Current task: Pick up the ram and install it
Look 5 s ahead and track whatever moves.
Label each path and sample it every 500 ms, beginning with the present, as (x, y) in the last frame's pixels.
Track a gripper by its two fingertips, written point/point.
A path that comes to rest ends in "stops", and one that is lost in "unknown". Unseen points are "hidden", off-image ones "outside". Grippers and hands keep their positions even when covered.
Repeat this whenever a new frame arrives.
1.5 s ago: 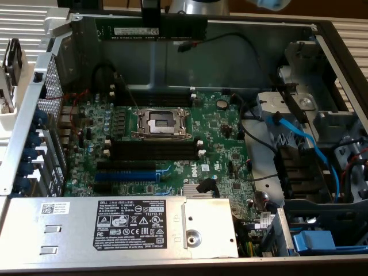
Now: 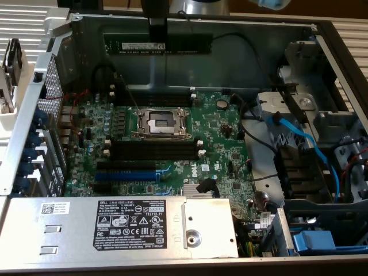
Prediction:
green RAM stick: (158, 44) (158, 44) (158, 45) (157, 46) (156, 46) (155, 47) (154, 47) (154, 48) (154, 51) (154, 55) (154, 61)
gripper: (158, 36)/(158, 37) (158, 38)/(158, 39) (157, 38)/(158, 39) (155, 39)/(155, 40) (152, 39)/(152, 40) (153, 40)/(153, 41) (154, 41)/(154, 42) (154, 41)/(154, 42) (154, 44)/(154, 45) (154, 49)/(154, 50) (154, 56)/(154, 57)

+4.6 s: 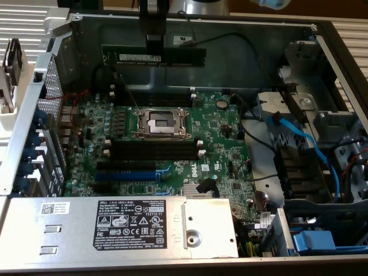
green RAM stick: (154, 56) (154, 63) (154, 69) (154, 76) (155, 81) (157, 86) (156, 89) (157, 94) (159, 100) (159, 106) (160, 113)
gripper: (154, 50)/(154, 51) (154, 57)/(154, 58) (154, 64)/(154, 65) (154, 71)/(154, 72) (156, 76)/(156, 77) (157, 81)/(156, 82) (157, 83)/(157, 84) (157, 89)/(157, 90) (160, 95)/(160, 96) (160, 101)/(160, 102) (160, 109)/(160, 110)

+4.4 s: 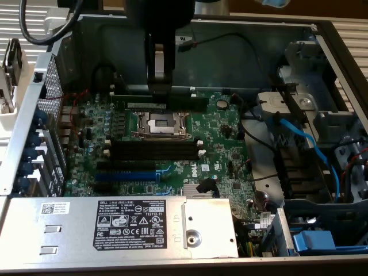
green RAM stick: (159, 104) (160, 111) (160, 116) (160, 120) (160, 122) (159, 126) (158, 129) (157, 130) stops
gripper: (160, 99)/(160, 100) (160, 107)/(160, 109) (160, 113)/(160, 114) (160, 115)/(160, 117) (160, 118)/(160, 120) (160, 123)/(160, 124) (158, 126)/(158, 127) (157, 127)/(157, 128) stops

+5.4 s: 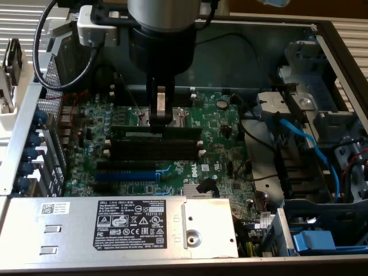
green RAM stick: (156, 134) (156, 135) (156, 136) (156, 138) (156, 139) stops
gripper: (157, 130)/(157, 131) (157, 130)/(157, 131) (157, 132)/(157, 133) (157, 135)/(157, 136) (157, 137)/(157, 138) stops

